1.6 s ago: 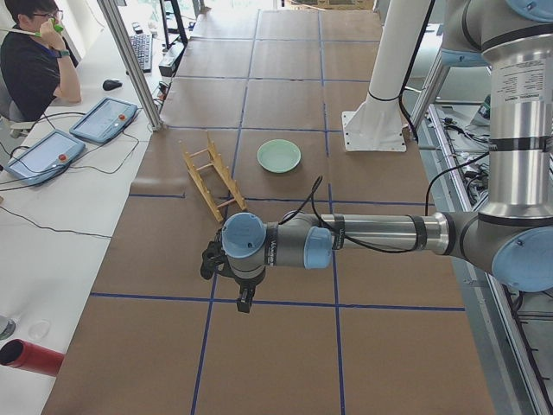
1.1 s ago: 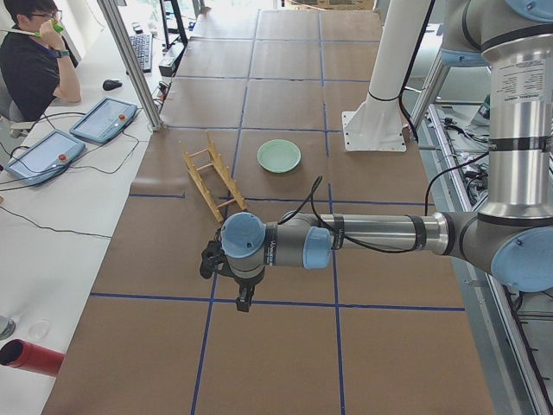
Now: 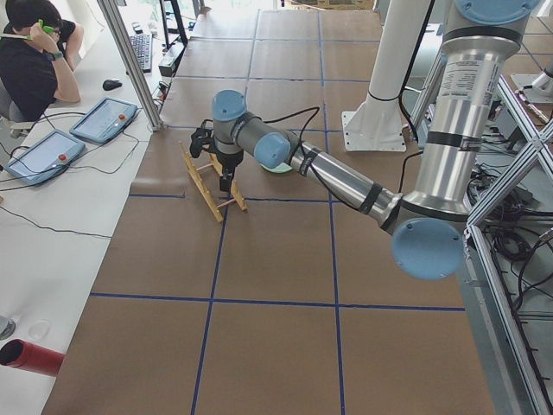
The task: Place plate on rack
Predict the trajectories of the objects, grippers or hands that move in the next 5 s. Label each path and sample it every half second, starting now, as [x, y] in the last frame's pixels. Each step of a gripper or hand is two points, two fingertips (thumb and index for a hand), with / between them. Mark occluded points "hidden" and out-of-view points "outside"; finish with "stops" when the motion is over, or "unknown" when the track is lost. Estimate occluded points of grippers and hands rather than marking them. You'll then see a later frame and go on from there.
light green plate: [279, 156] [279, 156] [279, 156] [279, 156] [279, 156] [278, 154] [270, 136] [258, 119] [227, 103] [200, 94] [189, 108]
person's hand: [31, 35]/[40, 24] [37, 34]/[46, 23] [40, 33]/[49, 23] [38, 35]/[48, 24] [38, 35]/[48, 25] [38, 35]/[48, 25] [43, 35]/[56, 27] [48, 35]/[62, 29] stops
robot's left gripper: [228, 191]/[234, 168] [247, 140]/[248, 121] [262, 132]/[259, 119] [274, 144]/[270, 135] [278, 146]/[276, 141] [277, 144]/[277, 142] [273, 136]/[273, 135] [254, 94]/[254, 94] [225, 66]/[225, 65] [202, 67]/[202, 66] [189, 82]/[189, 81]

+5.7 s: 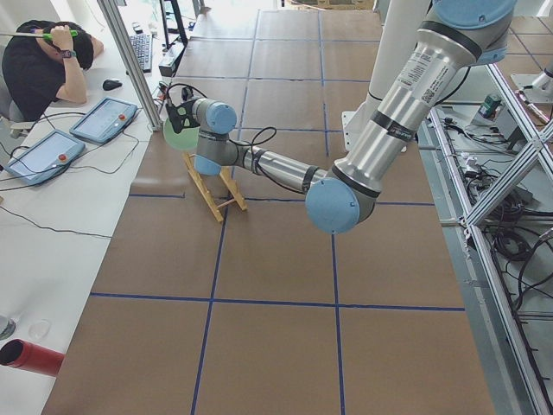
light green plate: [185, 131] [190, 135] [192, 138] [194, 141] stops
robot's left gripper: [184, 105]/[184, 104] [189, 111]/[188, 111] [192, 119]/[192, 118] [192, 126]/[190, 118] [202, 139]/[196, 115] [207, 178]/[207, 154] [200, 241]/[211, 217] [205, 296]/[224, 269] [222, 306]/[233, 274] [220, 304]/[231, 272] [217, 302]/[229, 270]

